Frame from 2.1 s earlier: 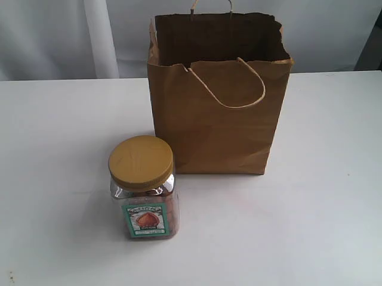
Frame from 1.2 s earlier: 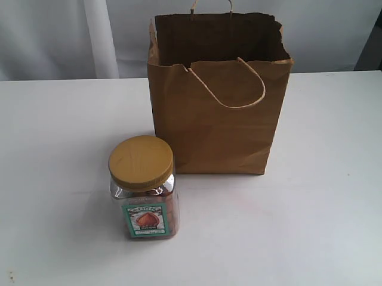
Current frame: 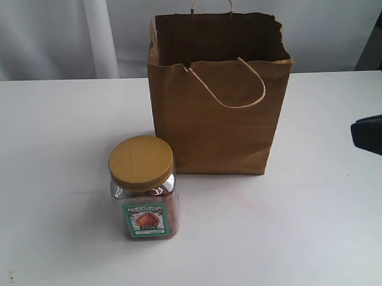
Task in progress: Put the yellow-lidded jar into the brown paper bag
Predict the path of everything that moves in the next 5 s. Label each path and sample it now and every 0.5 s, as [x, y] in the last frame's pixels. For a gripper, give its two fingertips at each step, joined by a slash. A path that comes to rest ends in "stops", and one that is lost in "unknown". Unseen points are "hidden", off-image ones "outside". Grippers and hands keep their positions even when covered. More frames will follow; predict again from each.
robot's right gripper: [362, 129]/[362, 129] [332, 113]/[332, 113] [200, 120]/[200, 120] [115, 118]/[115, 118] [117, 145]/[117, 145] [85, 170]/[143, 124] [81, 171]/[146, 124] [93, 159]/[163, 128] [100, 165]/[166, 133] [108, 171]/[170, 139] [109, 175]/[171, 145]

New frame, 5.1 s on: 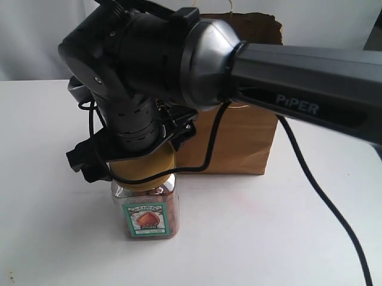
yellow-lidded clear jar: [144, 187] [144, 187] [143, 187] [131, 174] [132, 98] [166, 34] [214, 0] [206, 8] [190, 41] [211, 67] hidden
robot's right gripper: [109, 174]/[171, 146] [106, 175]/[170, 150] [109, 173]/[168, 152] [97, 169]/[161, 146] [78, 40]/[181, 35] outside outside outside [158, 7]/outside [186, 45]/[236, 32] [188, 78]/[232, 63]

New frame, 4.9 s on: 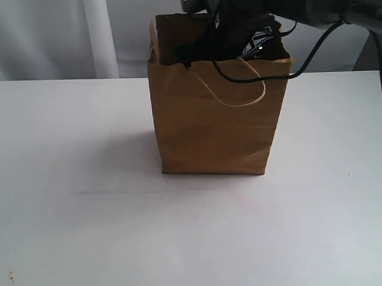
robot's right gripper: [188, 74]/[233, 59] [190, 87]/[234, 73] [190, 92]/[233, 78] [188, 90]/[231, 77] [188, 90]/[231, 76] [186, 94]/[232, 79] [186, 94]/[232, 79] [190, 49]/[242, 35] [230, 26]/[249, 22] outside outside

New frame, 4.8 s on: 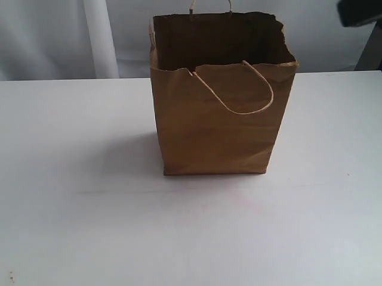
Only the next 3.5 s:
robot's right gripper: [362, 8]/[362, 8] outside outside outside outside outside outside outside

